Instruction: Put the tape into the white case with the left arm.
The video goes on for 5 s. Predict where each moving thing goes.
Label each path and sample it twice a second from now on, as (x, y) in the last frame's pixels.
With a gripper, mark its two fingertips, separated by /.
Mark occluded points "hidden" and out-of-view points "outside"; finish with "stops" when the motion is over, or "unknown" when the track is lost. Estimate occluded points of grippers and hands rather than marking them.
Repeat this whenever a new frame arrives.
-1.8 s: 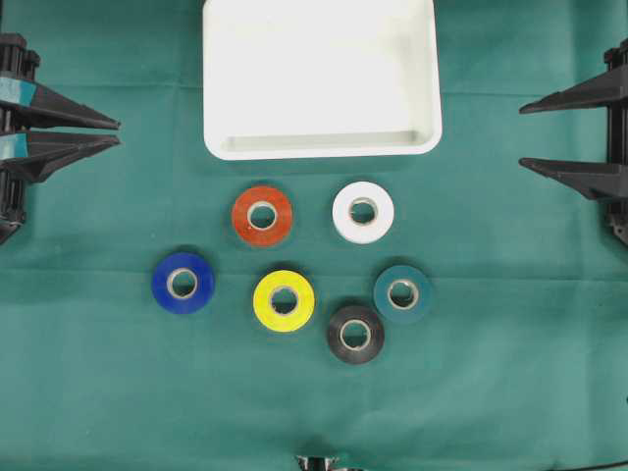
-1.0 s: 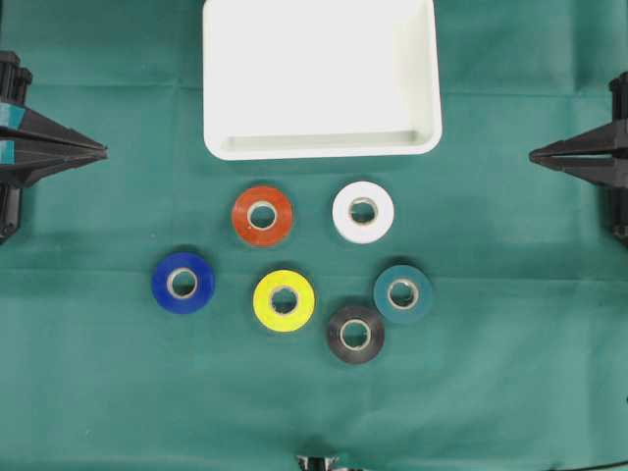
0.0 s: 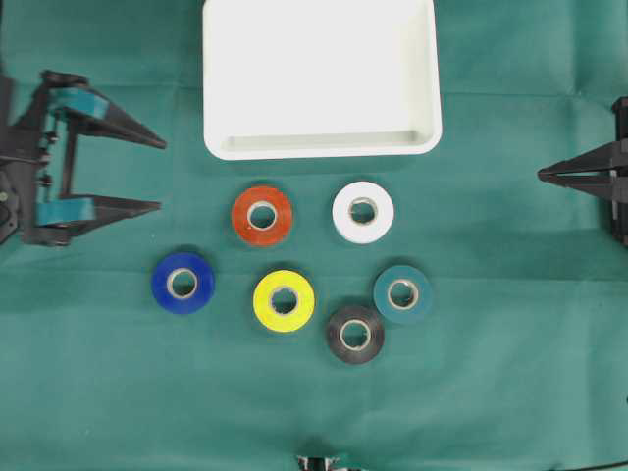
yellow tape roll: (284, 300) (284, 300) (284, 300) (284, 300) (284, 300) (284, 300) (284, 300) (284, 300) (284, 298) (283, 292) (281, 252)
robot's left gripper: (164, 137)/(154, 215) (200, 145)/(193, 218) (204, 145)/(198, 218) (231, 177)/(221, 247) (254, 221)/(238, 289) (283, 233)/(268, 298) (300, 250)/(284, 312) (305, 251)/(291, 311) (301, 268)/(296, 289) (298, 268)/(294, 286) (296, 227)/(293, 246)

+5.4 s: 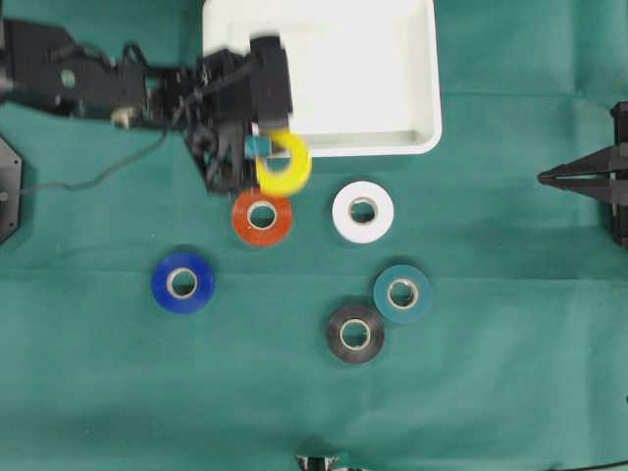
yellow tape roll: (278, 162) (253, 67) (254, 60) (254, 53) (254, 47) stops
robot's left gripper: (285, 130)/(287, 148) (260, 34)/(263, 52) (248, 12)/(253, 29) outside/(262, 44) outside/(259, 50) (231, 48)/(239, 116) (201, 104)/(198, 177) (191, 118)/(186, 190) (241, 154)/(229, 226) (308, 170)/(295, 238) (348, 185)/(335, 250)

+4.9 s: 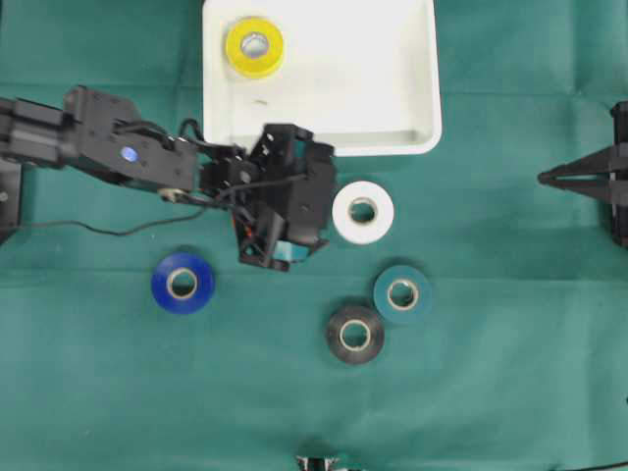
robot's left gripper: (341, 182)/(328, 247) (363, 205)/(348, 267) (376, 213)/(360, 273) (371, 218)/(356, 272) (368, 238)/(364, 255) (363, 213)/(359, 231) (335, 146)/(333, 165) (273, 116)/(272, 135) (264, 116)/(264, 135) (266, 99)/(264, 156) (256, 96)/(254, 156)

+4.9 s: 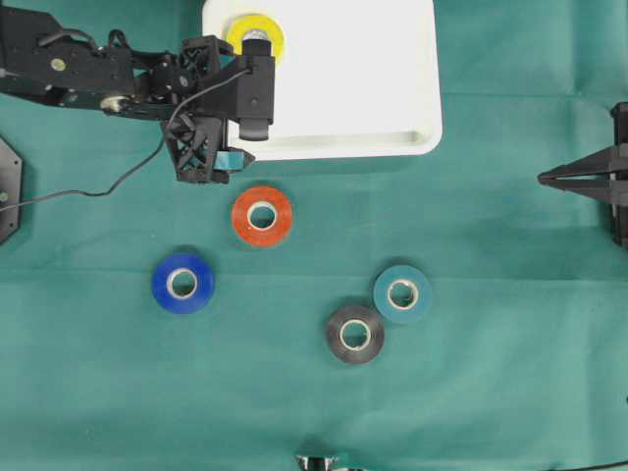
robot's left gripper: (260, 98)/(257, 158) (227, 110)/(221, 174) (207, 145)/(199, 212) (193, 155)/(184, 222) (208, 175)/(195, 242) (285, 196)/(272, 263) (341, 211)/(330, 275) (388, 233)/(378, 296) (413, 254)/(402, 315) (420, 245)/(412, 302) (420, 245)/(412, 302)

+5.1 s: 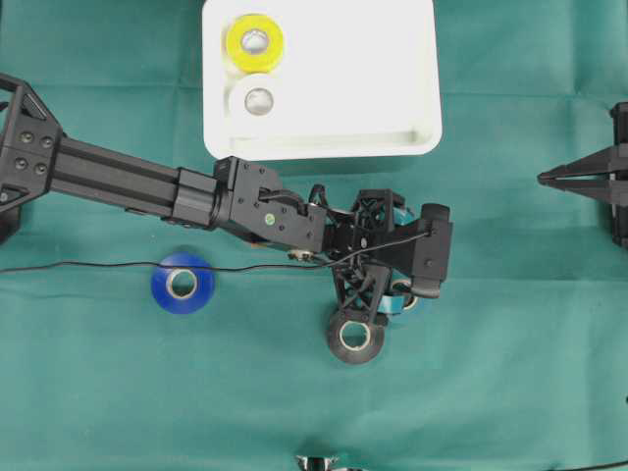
teal tape roll: (402, 293) (401, 294) (400, 297) (393, 283) (390, 219) (388, 136) (381, 106) (382, 114) (387, 112) stops
robot's left gripper: (419, 248)/(411, 301) (412, 271)/(409, 288) (419, 272)/(416, 290) (411, 262)/(407, 281) (401, 197)/(399, 215) (400, 98)/(401, 116) (394, 73)/(395, 91) (393, 66)/(394, 121) (394, 66)/(395, 125) (368, 97)/(363, 161) (306, 114)/(300, 182)

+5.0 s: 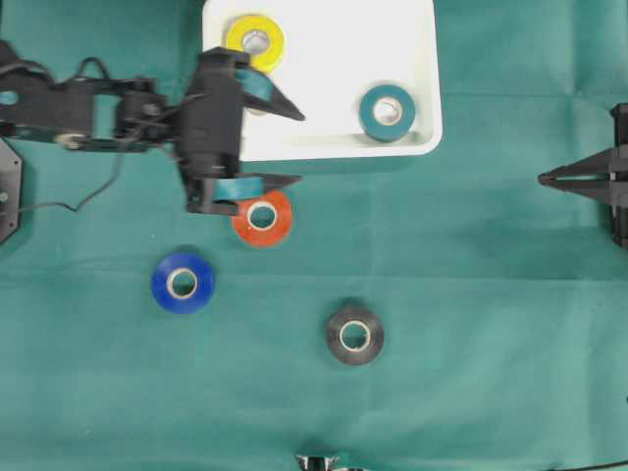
robot's left gripper: (307, 114)/(301, 182) (246, 141)/(238, 210) (194, 146)/(187, 214) (186, 151)/(178, 218) (177, 188)/(164, 251) (161, 208)/(144, 269) (189, 225)/(174, 281) (199, 242)/(183, 296) (204, 249)/(191, 292) (200, 262)/(196, 277) (200, 263)/(196, 279)

